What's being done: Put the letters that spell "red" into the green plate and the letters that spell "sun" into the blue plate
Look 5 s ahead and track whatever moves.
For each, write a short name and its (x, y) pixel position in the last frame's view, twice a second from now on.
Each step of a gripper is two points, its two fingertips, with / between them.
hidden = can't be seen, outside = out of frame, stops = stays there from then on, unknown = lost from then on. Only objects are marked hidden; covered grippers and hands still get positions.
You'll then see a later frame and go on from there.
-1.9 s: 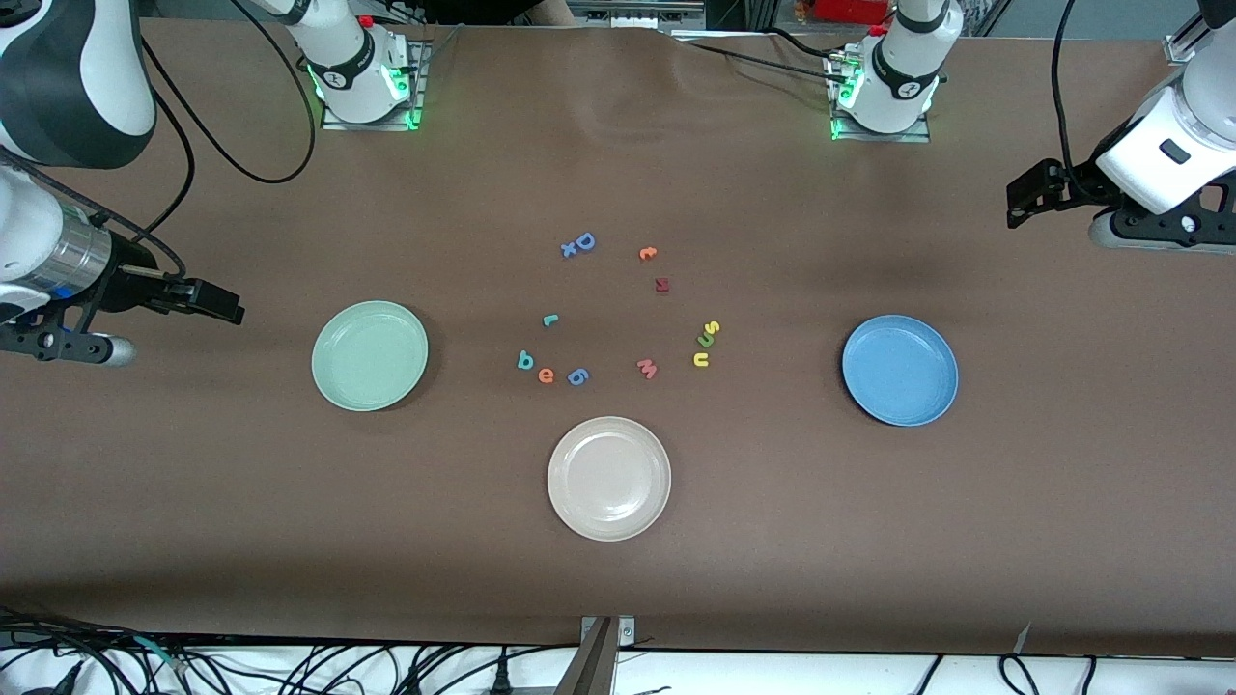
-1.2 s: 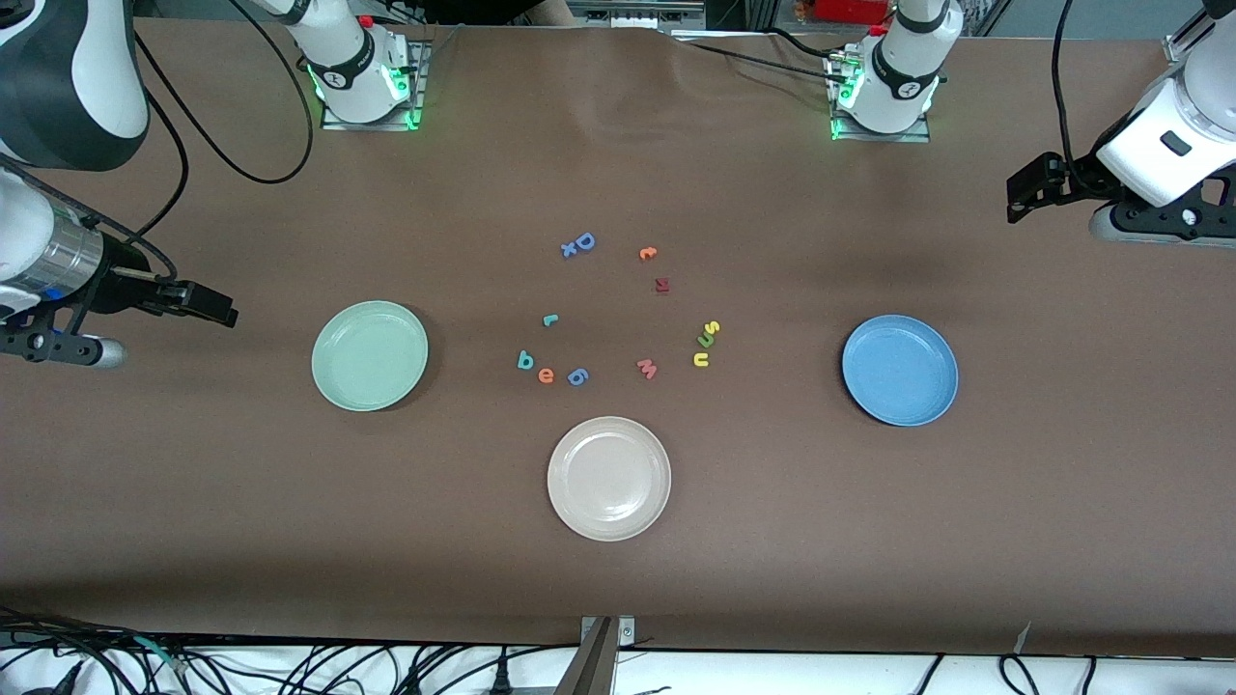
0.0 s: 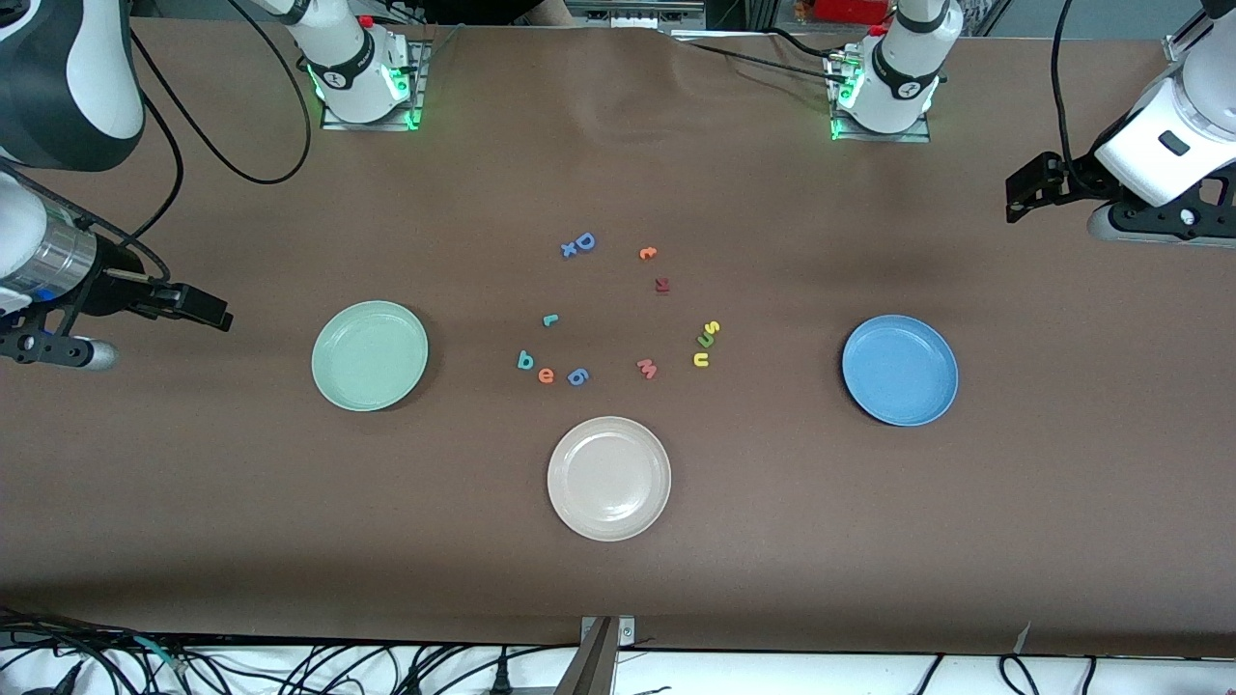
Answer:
robot's right gripper: (161, 314)/(227, 325) (162, 314)/(227, 325) (161, 314)/(226, 325) (172, 318)/(236, 329) (182, 321)/(245, 331) (185, 320)/(248, 330) (203, 317)/(267, 326) (204, 317)/(267, 326) (204, 317)/(268, 326) (204, 317)/(268, 326) (235, 313)/(298, 325)

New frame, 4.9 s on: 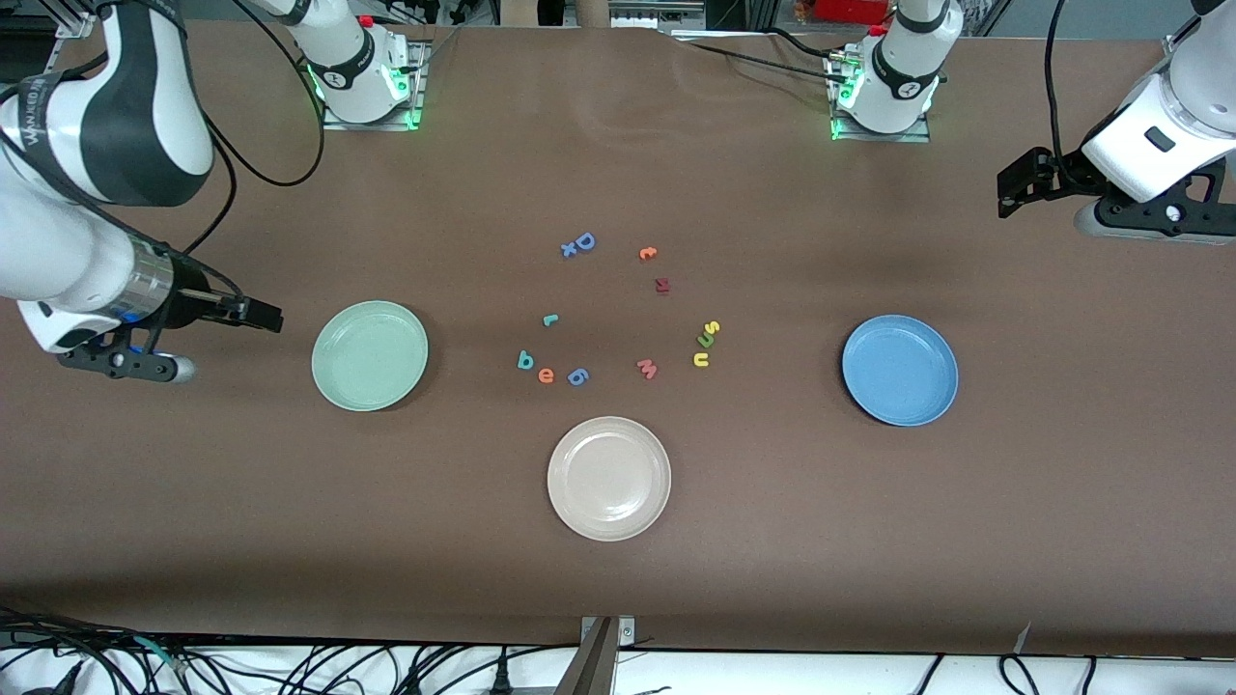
robot's left gripper: (1001, 211)/(1081, 218) (997, 216)/(1076, 223) (901, 245)/(969, 261) (814, 311)/(874, 331) (735, 329)/(786, 348) (685, 326)/(732, 343) (680, 328)/(725, 347) (682, 323)/(720, 339) (691, 330)/(708, 337) (695, 332)/(707, 337) (703, 343)/(715, 348)
robot's right gripper: (216, 315)/(279, 326) (299, 307)/(362, 320) (420, 317)/(477, 337) (485, 335)/(534, 354) (493, 348)/(538, 366) (502, 353)/(536, 367) (505, 359)/(536, 372) (507, 363)/(534, 374) (510, 364)/(532, 373) (515, 366)/(528, 371) (510, 361)/(523, 366)

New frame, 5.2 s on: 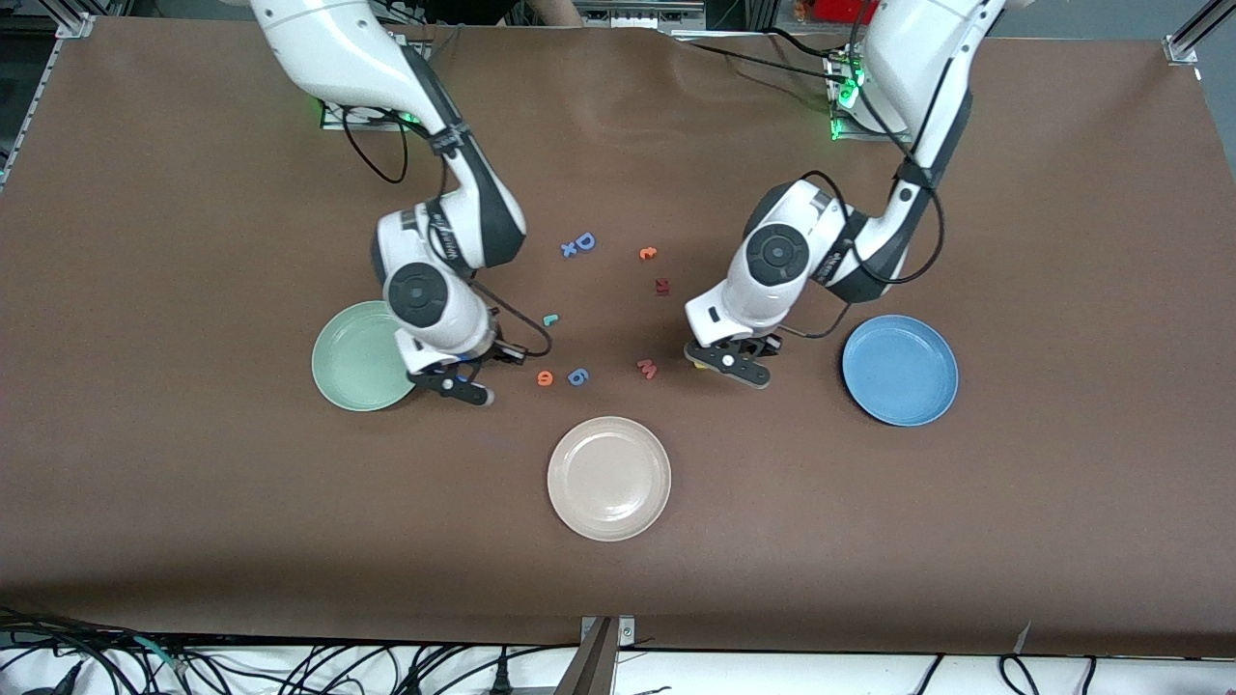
robot's left gripper: (721, 343)/(734, 349) (810, 348)/(824, 354) (883, 355)/(896, 360) (883, 360)/(903, 369) (862, 355)/(910, 377) (791, 333)/(842, 351) (701, 316)/(752, 321) (680, 318)/(728, 320) (686, 319)/(729, 322) (699, 319)/(714, 320) (710, 325)/(724, 326)
robot's right gripper: (492, 354)/(506, 358) (384, 360)/(399, 362) (377, 358)/(395, 360) (373, 358)/(417, 364) (441, 353)/(484, 366) (506, 356)/(550, 375) (519, 365)/(555, 381) (522, 371)/(555, 385) (524, 374)/(556, 387) (534, 380)/(548, 386) (534, 379)/(549, 385)

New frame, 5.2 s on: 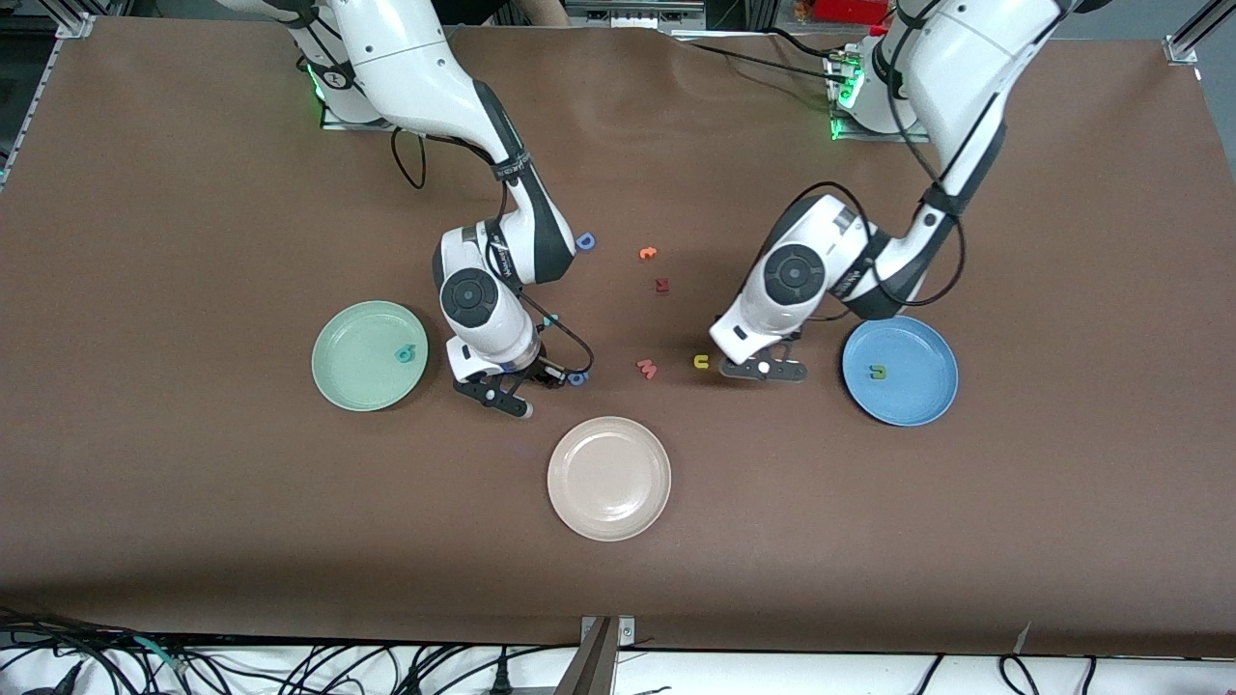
robot's left gripper: (740, 337)/(755, 338) (820, 342)/(835, 344) (881, 351)/(896, 354) (894, 352)/(909, 355) (889, 344)/(907, 347) (872, 343)/(921, 354) (828, 341)/(880, 359) (747, 339)/(799, 359) (687, 348)/(737, 364) (679, 350)/(726, 365) (680, 352)/(718, 364)
robot's right gripper: (535, 377)/(549, 383) (510, 374)/(526, 380) (424, 371)/(441, 374) (333, 375)/(350, 376) (343, 363)/(360, 363) (347, 367)/(363, 367) (342, 367)/(377, 367) (419, 348)/(454, 354) (488, 326)/(532, 344) (520, 303)/(558, 328) (538, 305)/(566, 325)

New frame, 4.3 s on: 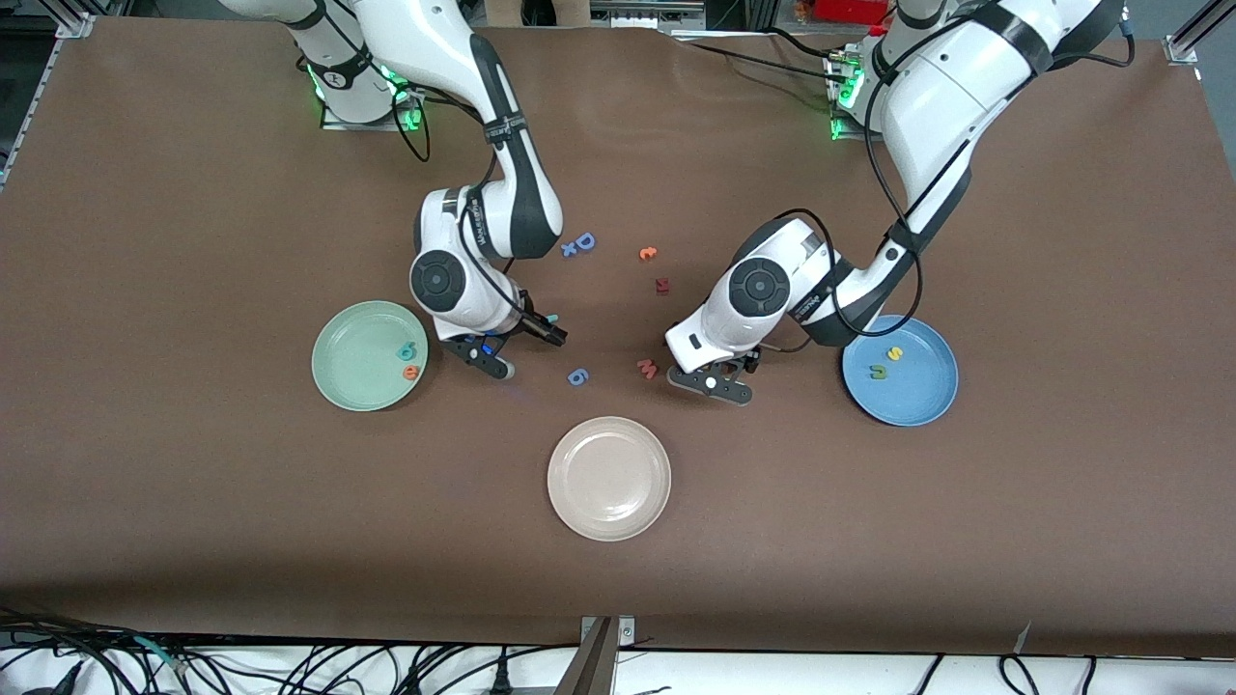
robot's left gripper: (679, 350)/(727, 365) (676, 350)/(720, 363) (689, 360)/(706, 365) (707, 366)/(721, 370) (771, 373)/(786, 378) (857, 382)/(872, 389) (908, 377)/(922, 384) (906, 377)/(920, 384) (895, 372)/(932, 391) (903, 358)/(955, 385) (936, 316)/(998, 345)
robot's right gripper: (515, 311)/(555, 334) (533, 303)/(567, 328) (541, 307)/(563, 323) (549, 315)/(558, 322) (551, 317)/(556, 321) (519, 317)/(524, 321) (407, 319)/(413, 321) (361, 340)/(368, 341) (344, 344)/(351, 344) (331, 347)/(364, 347) (274, 357)/(334, 358)

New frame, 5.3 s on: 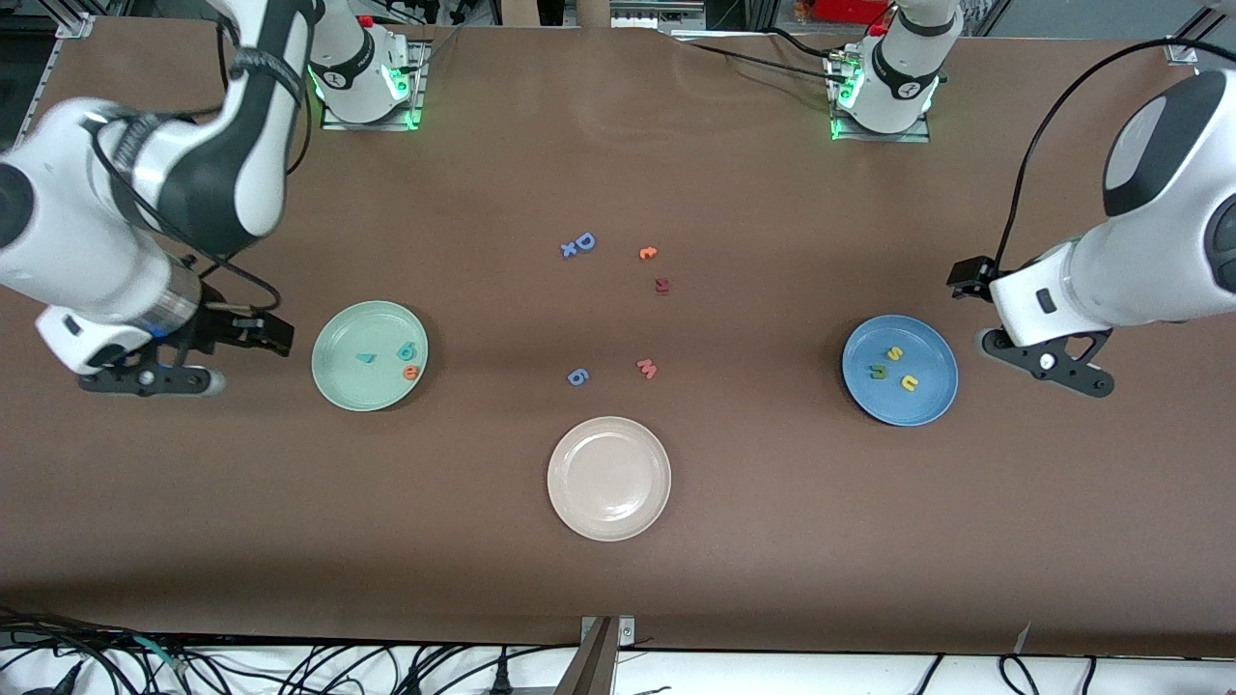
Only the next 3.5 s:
robot's left gripper: (959, 290)/(1028, 318) (1011, 288)/(1085, 303) (1008, 254)/(1089, 266) (1014, 238)/(1090, 245) stops
robot's right gripper: (215, 347)/(283, 349) (215, 352)/(284, 356) (212, 348)/(280, 358) (175, 344)/(250, 350) (93, 282)/(174, 286) (113, 288)/(190, 291) (117, 286)/(194, 289) (80, 227)/(161, 231)

